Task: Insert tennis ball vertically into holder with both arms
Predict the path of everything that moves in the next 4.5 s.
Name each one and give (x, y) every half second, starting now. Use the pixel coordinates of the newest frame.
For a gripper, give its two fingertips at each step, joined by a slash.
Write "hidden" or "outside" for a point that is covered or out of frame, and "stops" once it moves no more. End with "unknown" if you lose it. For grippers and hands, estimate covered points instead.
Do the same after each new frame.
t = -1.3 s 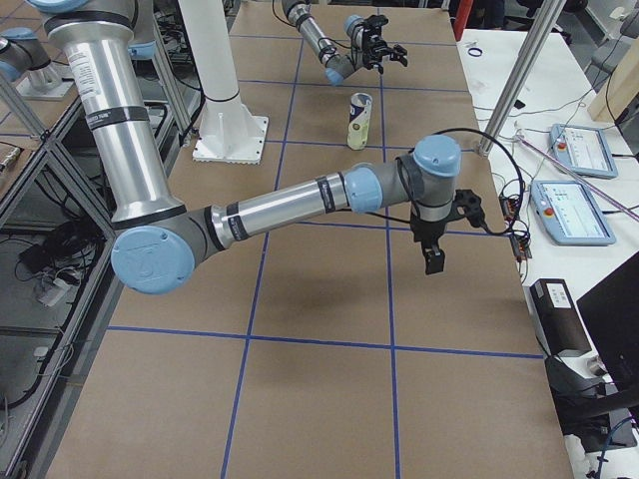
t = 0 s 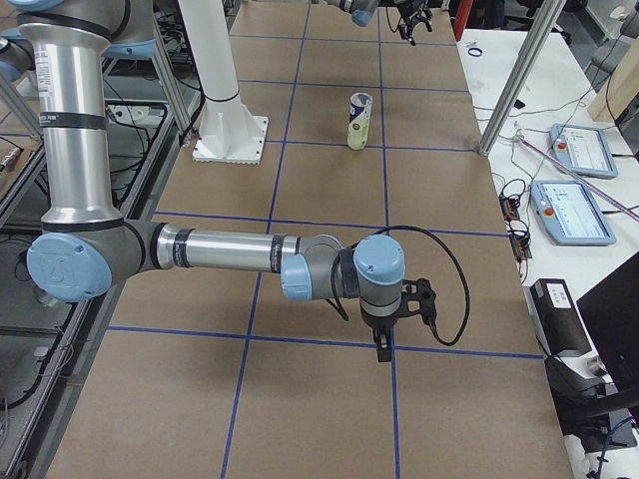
robot's left gripper: (426, 34)/(411, 47) (404, 22)/(390, 34) outside/(387, 5) outside outside/(373, 1) outside/(367, 2) stops

